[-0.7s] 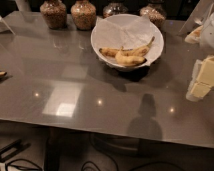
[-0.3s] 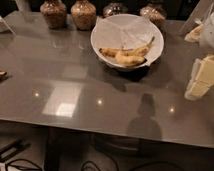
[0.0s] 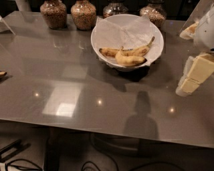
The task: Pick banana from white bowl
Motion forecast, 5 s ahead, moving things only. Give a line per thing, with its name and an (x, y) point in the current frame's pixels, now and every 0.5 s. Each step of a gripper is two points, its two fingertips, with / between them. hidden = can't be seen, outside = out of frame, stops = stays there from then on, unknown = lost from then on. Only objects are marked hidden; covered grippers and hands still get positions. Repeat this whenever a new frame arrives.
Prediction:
short yellow banana: (130, 59) (130, 59) (130, 59) (130, 59) (130, 59) (130, 59) (130, 59) (130, 59) (130, 59) (132, 57) (138, 53)
robot gripper with cream fingers: (180, 93)/(181, 36) (158, 83)/(165, 28) (144, 77)/(155, 24) (138, 76)/(149, 25) (134, 81)/(147, 34) (131, 75)/(142, 44) (129, 72)/(138, 48) (128, 68)/(135, 52) (129, 66)/(134, 54) (130, 65)/(135, 52) (133, 61)/(139, 48)

